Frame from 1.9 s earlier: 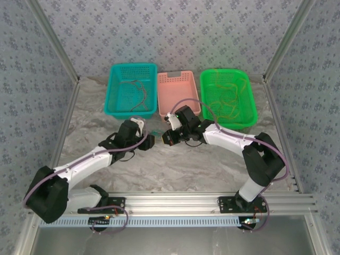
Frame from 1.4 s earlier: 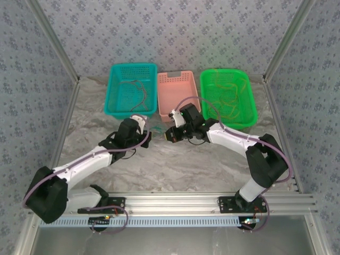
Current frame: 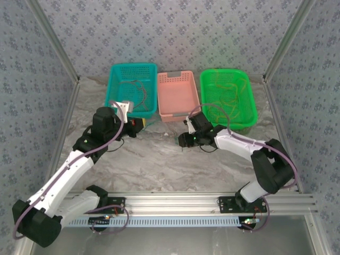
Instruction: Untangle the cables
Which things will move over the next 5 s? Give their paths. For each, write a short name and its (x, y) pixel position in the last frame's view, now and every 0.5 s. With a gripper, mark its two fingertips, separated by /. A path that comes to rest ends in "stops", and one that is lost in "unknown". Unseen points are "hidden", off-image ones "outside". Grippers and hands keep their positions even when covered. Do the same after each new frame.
thin green cable: (148, 124) (154, 118) (158, 116) (161, 118) (166, 116) (172, 110) (171, 106) (172, 103) (167, 107) (162, 109) (161, 108)
robot's left gripper: (144, 120)/(144, 120) (147, 118)/(147, 118) (154, 118)/(154, 118) (158, 122)/(158, 122) (160, 125)/(160, 125) (170, 127)/(170, 127) (173, 126)/(174, 127) (150, 101)/(160, 101) (156, 100)/(162, 92) (157, 92)/(157, 92) (155, 89)/(155, 89)
robot's right gripper: (180, 142)/(186, 141) (182, 121)/(190, 124) (164, 111)/(166, 121) (171, 108)/(171, 114) (173, 109)/(173, 109) (176, 96)/(176, 96) (173, 95)/(173, 95) (173, 96)/(174, 96) (165, 105)/(165, 105) (158, 108)/(158, 108) (162, 108)/(171, 106)

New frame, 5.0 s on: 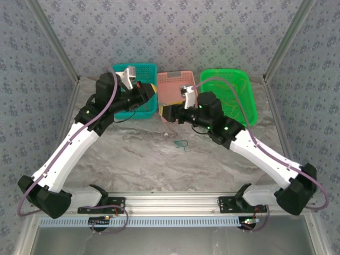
thin green cable: (161, 108) (163, 110) (164, 112) (166, 114) (174, 112) (181, 100) (180, 85) (173, 104) (164, 119) (160, 124) (158, 126)
robot's left gripper: (155, 89)/(155, 89) (158, 89)/(158, 89) (161, 93)/(161, 93) (163, 95)/(163, 95) (159, 118)/(159, 118) (156, 132)/(156, 132) (149, 133)/(156, 123) (136, 107)/(143, 99) (159, 103)/(166, 94) (163, 101)/(165, 96) (162, 97)/(162, 97)
robot's right gripper: (162, 108)/(170, 106) (179, 108)/(183, 117) (170, 107)/(174, 115) (169, 111)/(169, 112) (185, 100)/(185, 101) (193, 86)/(193, 86) (190, 78)/(190, 79) (183, 86)/(183, 86) (170, 98)/(170, 97) (165, 102)/(165, 101) (163, 106)/(168, 102)

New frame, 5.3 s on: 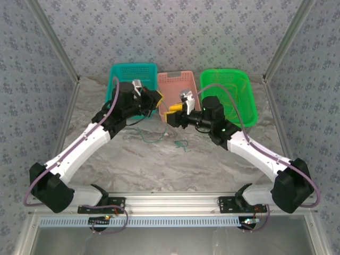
thin green cable: (156, 125) (157, 128) (155, 128) (152, 127) (168, 108) (180, 93) (180, 96) stops
robot's left gripper: (162, 96)/(162, 96) (164, 93)/(164, 93) (166, 87)/(166, 87) (162, 88)/(164, 87) (134, 90)/(146, 83) (133, 115)/(144, 110) (134, 116)/(146, 111) (135, 116)/(146, 111) (140, 119)/(151, 114) (155, 135)/(163, 134) (170, 149)/(177, 149)
robot's right gripper: (164, 114)/(170, 109) (161, 115)/(161, 115) (157, 116)/(158, 116) (157, 118)/(157, 118) (176, 108)/(176, 108) (184, 97)/(184, 97) (186, 96)/(186, 96) (184, 100)/(184, 100) (182, 104)/(188, 102) (192, 95)/(198, 95) (197, 144)/(201, 144)

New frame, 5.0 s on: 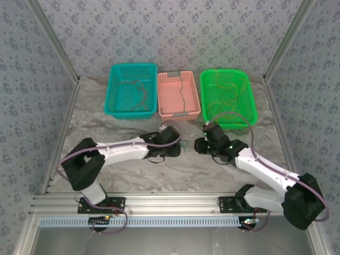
thin green cable: (182, 145) (182, 145) (182, 145) (182, 145) (182, 145) (182, 130) (180, 120) (178, 118) stops
robot's left gripper: (170, 149)/(177, 150) (169, 139)/(179, 144) (154, 142)/(165, 140) (153, 144)/(163, 142) (153, 144)/(163, 143) (158, 143)/(165, 140) (166, 125)/(169, 117) (172, 121)/(173, 116) (173, 120)/(174, 116) (174, 119)/(175, 118) (158, 111)/(158, 111)
robot's right gripper: (197, 144)/(201, 144) (211, 137)/(215, 138) (187, 154)/(191, 153) (183, 150)/(187, 148) (183, 148)/(183, 148) (185, 130)/(185, 130) (179, 127)/(179, 127) (177, 126)/(177, 126) (176, 126)/(176, 126) (175, 125)/(176, 125) (184, 130)/(185, 130)

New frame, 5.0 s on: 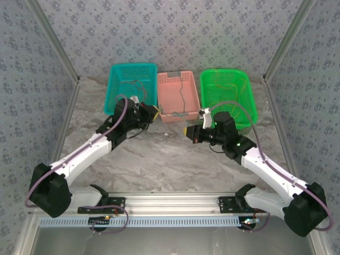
thin green cable: (176, 117) (170, 122) (165, 126) (170, 120) (175, 113) (180, 105) (183, 93) (172, 93) (169, 99) stops
robot's left gripper: (158, 110)/(158, 110) (144, 98)/(144, 98) (131, 93)/(131, 93) (121, 88)/(121, 88) (104, 66)/(104, 66) (121, 96)/(125, 93) (137, 119)/(142, 118) (136, 120)/(142, 120) (136, 120)/(144, 120) (114, 114)/(131, 112) (95, 127)/(115, 119)
robot's right gripper: (184, 130)/(185, 130) (184, 141)/(185, 141) (176, 147)/(177, 147) (172, 153)/(172, 153) (186, 164)/(186, 163) (198, 126)/(198, 126) (190, 108)/(191, 108) (186, 107)/(186, 107) (186, 106)/(192, 104) (210, 115)/(220, 114) (233, 128)/(254, 134)

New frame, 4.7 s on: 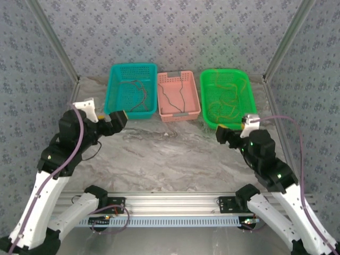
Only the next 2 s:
green plastic basket: (228, 99) (228, 99) (228, 99) (228, 96) (227, 92)
robot's left gripper: (105, 117)/(124, 113) (89, 136)/(109, 128) (89, 139)/(108, 134) (93, 129)/(111, 126) (95, 122)/(113, 119)
robot's right gripper: (220, 125)/(241, 125) (241, 128)/(262, 136) (239, 132)/(258, 139) (232, 126)/(250, 129) (229, 119)/(247, 121)

